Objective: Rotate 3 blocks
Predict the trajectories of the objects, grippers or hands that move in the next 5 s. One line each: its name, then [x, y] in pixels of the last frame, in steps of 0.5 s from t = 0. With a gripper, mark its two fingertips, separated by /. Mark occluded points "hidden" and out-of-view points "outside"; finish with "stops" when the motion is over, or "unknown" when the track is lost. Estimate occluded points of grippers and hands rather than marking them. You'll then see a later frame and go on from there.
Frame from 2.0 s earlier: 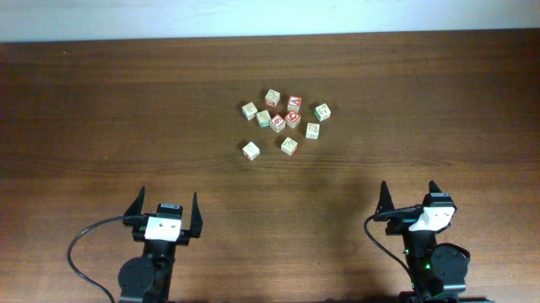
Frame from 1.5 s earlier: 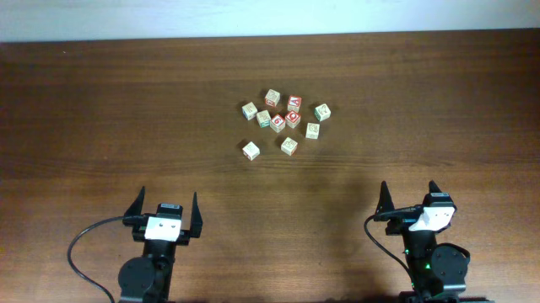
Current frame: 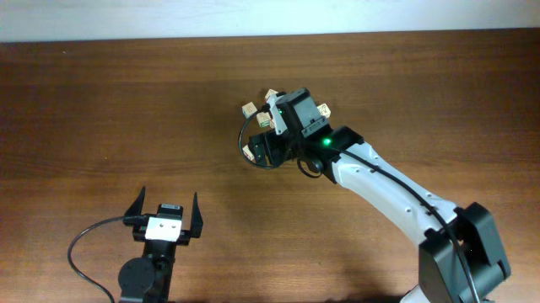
robot's left gripper: [148, 188]/[194, 194] [148, 188]/[194, 194] [148, 188]/[194, 194] [148, 188]/[194, 194] [148, 188]/[194, 194] [148, 188]/[194, 194] [146, 187]/[193, 193] [211, 108]/[246, 118] [239, 160]/[266, 139] [248, 157]/[259, 147] [294, 167]/[304, 166]
robot's right gripper: [251, 147]/[285, 133] [283, 137]/[311, 151] [286, 145]/[301, 150] [297, 148]/[307, 149] [311, 159]/[321, 159] [309, 168]/[322, 167] [315, 163]/[350, 158] [350, 155]/[388, 157] [350, 155]/[388, 157] [350, 155]/[388, 157] [377, 147]/[416, 154]

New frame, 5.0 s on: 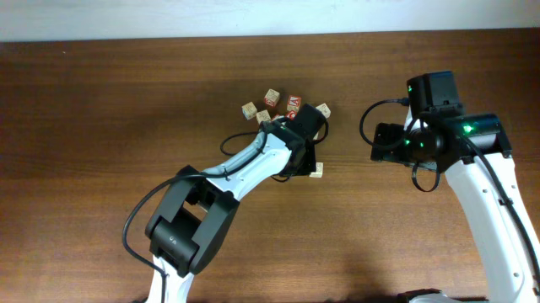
wooden letter block with yellow face: [249, 110] [249, 110] [249, 110] [248, 112] [242, 120] hidden hidden hidden [280, 168] stops
robot's left gripper: [294, 167]/[304, 166] [293, 169]/[312, 170] [229, 106]/[258, 104] [241, 112]/[260, 101] [241, 118]/[250, 113] [244, 134]/[255, 133] [277, 164]/[287, 164] [275, 170]/[291, 170] [230, 138]/[230, 138] [263, 162]/[263, 162] [276, 164]/[276, 164]
robot's right gripper: [377, 147]/[416, 154] [377, 147]/[416, 154] [359, 168]/[389, 174] [357, 169]/[387, 175] [358, 171]/[388, 177] [360, 166]/[392, 172] [376, 155]/[407, 164] [376, 155]/[407, 164] [364, 172]/[364, 172] [337, 169]/[337, 169] [324, 170]/[324, 170]

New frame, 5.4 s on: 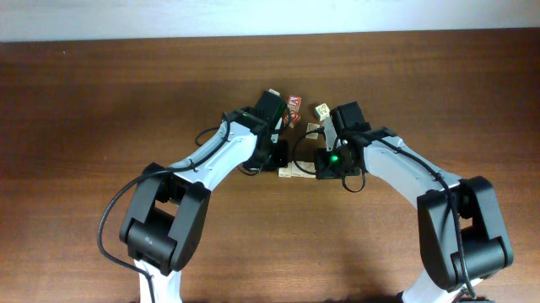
robot's left gripper: [280, 166]/[280, 166] [278, 165]/[278, 165] [266, 159]/[266, 159] [274, 159]/[274, 159] [278, 165]/[278, 165] [278, 168]/[278, 168] [278, 169]/[278, 169] [279, 166]/[279, 166] stops
robot's right gripper: [317, 170]/[317, 170] [321, 173]/[322, 173] [327, 162]/[327, 162] [327, 163]/[327, 163] [327, 164]/[327, 164] [327, 164]/[327, 164] [327, 164]/[327, 164] [327, 164]/[327, 164] [329, 170]/[329, 170] [320, 168]/[320, 168] [326, 170]/[326, 170]

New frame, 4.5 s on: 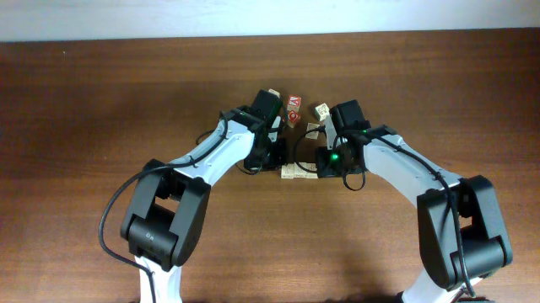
wooden letter block with red face: [312, 171] [314, 171] [314, 171] [313, 171] [312, 169] [309, 166] [299, 160] [288, 158] [282, 158] stops
wooden letter block with blue face: [300, 170] [301, 170] [301, 170] [300, 170] [299, 169] [297, 168] [290, 164] [282, 164] [277, 164] stops
wooden letter block with yellow face: [288, 171] [289, 172] [288, 172] [287, 172] [286, 171] [284, 170] [281, 169] [276, 169] stops
robot's left gripper: [282, 166]/[282, 166] [283, 166]/[283, 166] [283, 166]/[283, 166] [283, 166]/[283, 166] [282, 166]/[282, 166] [280, 165]/[280, 165] [275, 164]/[275, 164] [268, 164]/[268, 164] [261, 158]/[261, 158] [205, 149]/[205, 149] [162, 217]/[208, 234]
robot's right gripper: [320, 168]/[320, 168] [326, 170]/[326, 170] [324, 174]/[324, 174] [320, 171]/[320, 171] [319, 172]/[319, 172] [317, 165]/[317, 165] [306, 155]/[306, 155] [286, 158]/[286, 158] [281, 156]/[282, 156] [327, 175]/[327, 175] [298, 241]/[343, 222]

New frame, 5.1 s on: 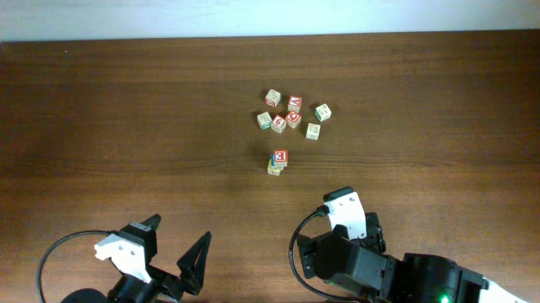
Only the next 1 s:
robot's left gripper: [162, 217]/[208, 234] [145, 192]/[190, 193] [147, 191]/[191, 192]
robot's right gripper: [298, 240]/[344, 221] [298, 239]/[344, 221] [310, 230]/[355, 206]

